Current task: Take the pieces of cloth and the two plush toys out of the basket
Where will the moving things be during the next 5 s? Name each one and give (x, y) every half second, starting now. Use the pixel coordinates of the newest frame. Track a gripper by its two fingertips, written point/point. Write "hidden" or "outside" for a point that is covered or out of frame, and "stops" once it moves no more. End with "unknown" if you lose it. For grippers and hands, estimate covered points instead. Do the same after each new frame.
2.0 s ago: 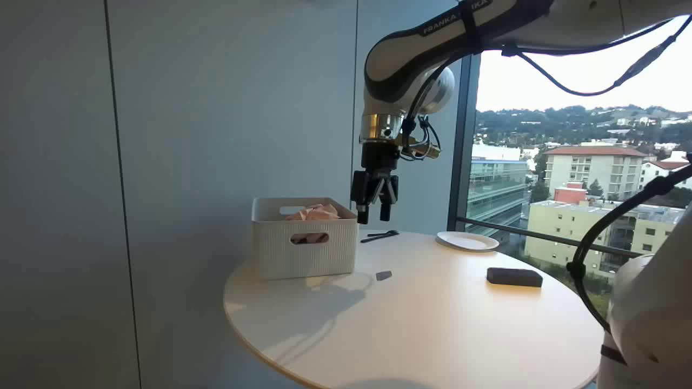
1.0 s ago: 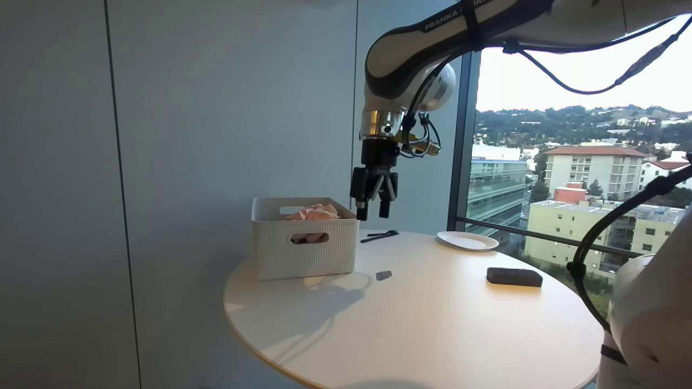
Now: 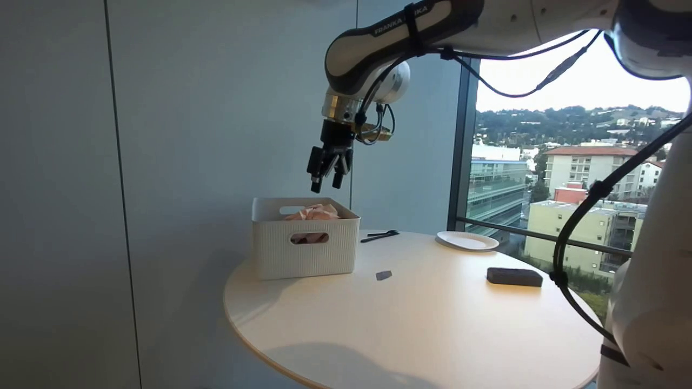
peach cloth: (313, 220) (313, 220) (313, 220) (313, 222) (314, 223) (314, 224) (314, 223) (314, 223) (311, 209) (317, 157) (341, 160)
gripper: (336, 187)/(317, 192) (326, 190)/(305, 197) (340, 208)/(319, 214) (340, 215)/(318, 215) (346, 218)/(334, 221) (342, 227)/(323, 228) (340, 223)/(333, 224) (337, 222)/(336, 222) (324, 193)/(323, 193) (323, 120)/(322, 121) (360, 49)/(359, 49)

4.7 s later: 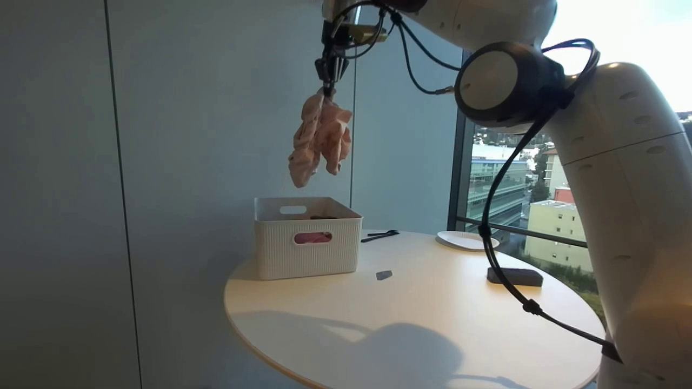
peach cloth: (320, 136) (352, 172) (384, 208) (414, 242) (414, 247) stops
gripper: (331, 94)/(330, 95) (379, 41)/(378, 41) (414, 77)/(413, 78) (409, 140)/(401, 144) (372, 127)/(351, 134) (320, 175)/(299, 176) (330, 209)/(312, 211) (344, 217)/(327, 217) (343, 216)/(326, 215) (322, 239)/(306, 241) (316, 253)/(305, 257)

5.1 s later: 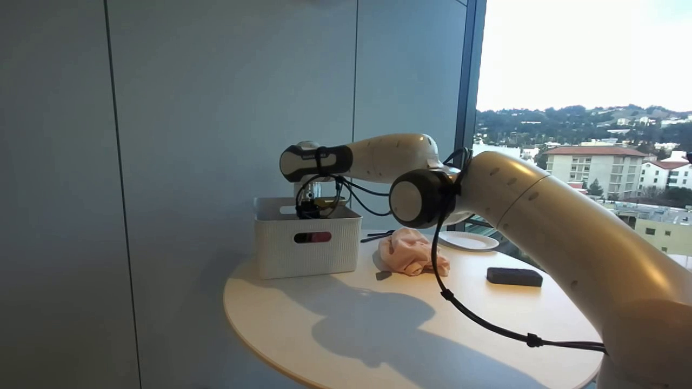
pink plush doll: (315, 241) (315, 239) (313, 203) (314, 166) (353, 147) (381, 179) (410, 211) (412, 249) stops
gripper: (315, 253)/(306, 257) (308, 251)/(307, 251) (298, 211)/(298, 211) (312, 162)/(311, 162) (350, 145)/(349, 145) (377, 167)/(377, 167) (405, 216)/(405, 216) (407, 235)/(395, 236) (399, 194)/(377, 195) (361, 196)/(343, 198) (325, 218)/(311, 225)

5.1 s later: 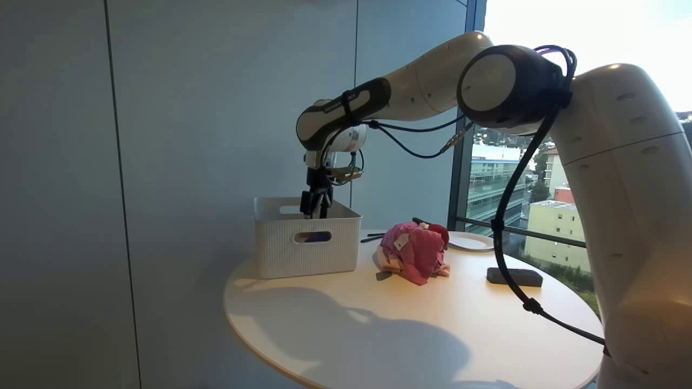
dark brown plush animal: hidden hidden hidden hidden hidden hidden hidden hidden (275, 203) (307, 178) (365, 175)
gripper: (324, 219)/(310, 226) (321, 218)/(308, 226) (319, 224)/(308, 232) (300, 242)/(297, 247) (284, 255)/(284, 262) (279, 266)/(280, 269) (280, 267)/(280, 268) (276, 254)/(277, 256) (282, 210)/(282, 212) (317, 178)/(316, 181) (374, 172)/(373, 176)

